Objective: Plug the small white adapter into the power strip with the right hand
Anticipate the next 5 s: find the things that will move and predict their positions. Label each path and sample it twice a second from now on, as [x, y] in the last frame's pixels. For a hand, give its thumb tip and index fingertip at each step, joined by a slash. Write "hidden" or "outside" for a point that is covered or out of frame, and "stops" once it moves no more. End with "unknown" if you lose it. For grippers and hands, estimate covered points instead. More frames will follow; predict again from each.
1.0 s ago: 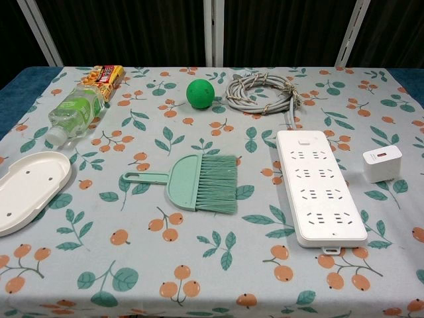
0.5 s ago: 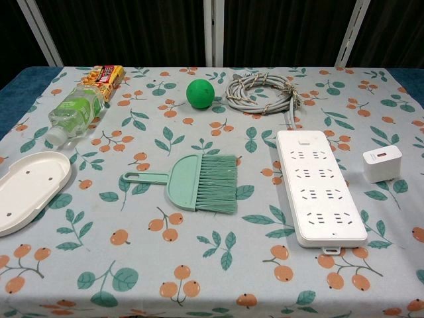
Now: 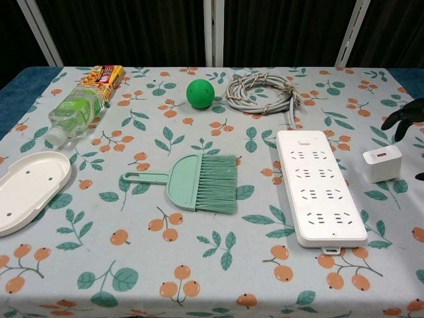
small white adapter: [382, 164] [382, 163] [374, 157] [346, 133] [317, 134] [317, 138] [316, 141] [316, 143] [318, 145] stops
black and silver robot hand: [416, 177]/[397, 139] [392, 172]/[383, 147] [373, 161]/[368, 144] [346, 136]/[346, 121] [317, 136]/[323, 121] [316, 140]/[323, 125] [315, 144]/[324, 127] [317, 148]/[326, 130] [320, 152]/[325, 132] [328, 146]/[320, 129] [330, 115]/[318, 117]

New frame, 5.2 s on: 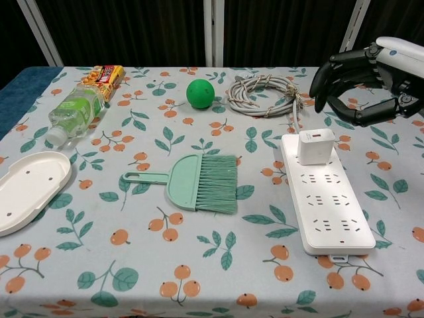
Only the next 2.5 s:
black and silver robot hand: [329, 99]/[317, 111] [293, 109]/[286, 111] [292, 115]/[285, 116] [300, 106]/[293, 107] [347, 87]/[344, 108] outside

